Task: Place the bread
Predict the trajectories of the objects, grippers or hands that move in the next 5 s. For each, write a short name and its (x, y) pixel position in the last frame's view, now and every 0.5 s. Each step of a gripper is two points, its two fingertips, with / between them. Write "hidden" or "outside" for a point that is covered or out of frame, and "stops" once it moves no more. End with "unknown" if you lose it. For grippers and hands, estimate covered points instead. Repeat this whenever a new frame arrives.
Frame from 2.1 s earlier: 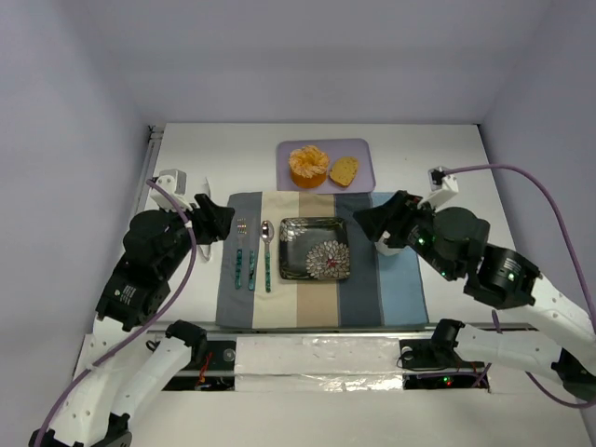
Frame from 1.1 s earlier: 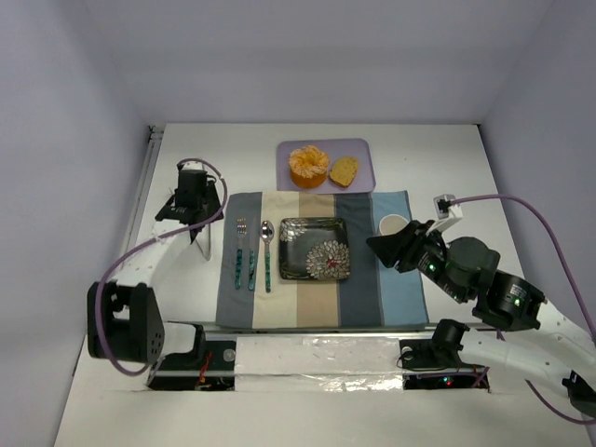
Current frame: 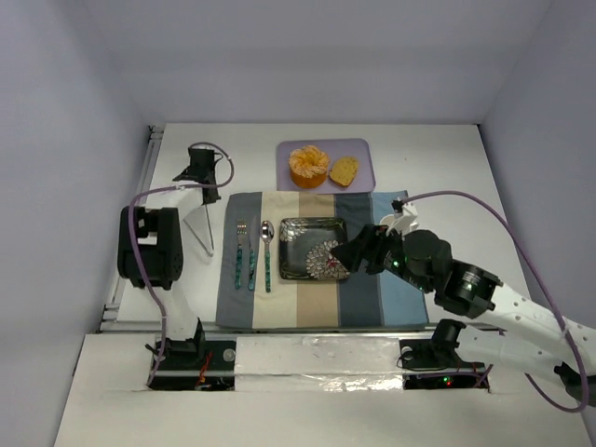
metal tongs: (196, 213) (222, 202) (253, 214) (258, 221) (267, 224) (276, 216) (295, 197) (333, 194) (347, 180) (343, 175) (335, 180)
robot's left gripper: (204, 197)/(206, 197) (239, 168)/(241, 168) (257, 199)/(258, 200) (264, 209)/(263, 210) (271, 208)/(270, 209) (271, 206)/(269, 220) (263, 207)/(277, 219) (248, 227)/(250, 227) (247, 230)/(252, 232) stops
robot's right gripper: (332, 248)/(350, 246) (284, 251)/(301, 248) (259, 254)/(271, 250) (250, 261)/(254, 258) (248, 261)/(250, 258) (260, 252)/(263, 251) (282, 229)/(288, 229) (323, 217)/(331, 218) (336, 201)/(347, 203) (331, 197)/(344, 199) (326, 202)/(336, 204)

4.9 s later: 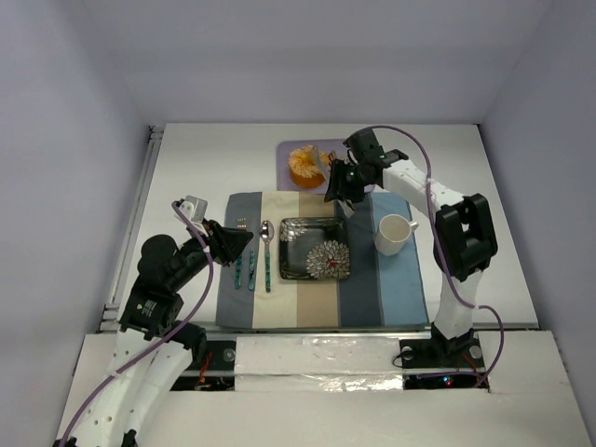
metal tongs: (335, 180) (334, 181) (331, 173) (336, 198) (337, 258) (338, 253) (346, 196) (356, 192) (353, 193) (356, 201) (360, 252)
round orange bun: (307, 166) (301, 166) (298, 155) (296, 174) (295, 236) (299, 241) stops
yellow bread slice: (344, 170) (344, 170) (344, 170) (344, 170) (344, 170) (344, 170) (344, 170) (344, 170) (344, 169) (341, 166) (335, 215)
robot's right gripper: (325, 201)/(337, 203) (325, 205)/(336, 207) (325, 202)/(329, 203) (329, 223)/(332, 224) (332, 282)/(336, 283) (331, 281)/(342, 282) (333, 222)/(344, 224) (347, 211)/(356, 216) (343, 215)/(347, 218) (346, 217)/(348, 218) (347, 284)/(349, 285)

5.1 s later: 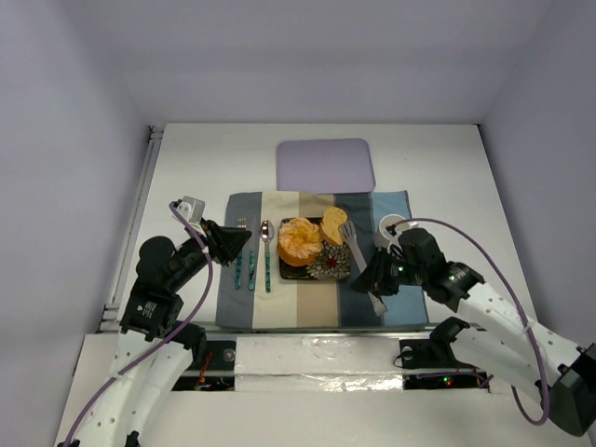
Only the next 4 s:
metal tongs: (361, 264) (364, 277) (365, 269) (381, 224) (430, 156) (440, 173) stops
yellow bread slice: (333, 226) (336, 242) (335, 248) stops
robot's left gripper: (245, 229)/(250, 230) (245, 229)/(250, 231) (245, 229)/(250, 231) (245, 229)/(250, 231) (244, 231)/(248, 233) (244, 231)/(249, 234) (244, 231)/(248, 233) (240, 229)/(245, 232) (230, 225)/(251, 232)
robot's right gripper: (350, 288)/(352, 289) (353, 303)/(355, 304) (353, 300)/(360, 303) (356, 242)/(360, 244) (424, 175)/(427, 177) (431, 189)/(435, 190) (424, 191)/(444, 199) (436, 149)/(436, 149) (350, 229)/(350, 229)

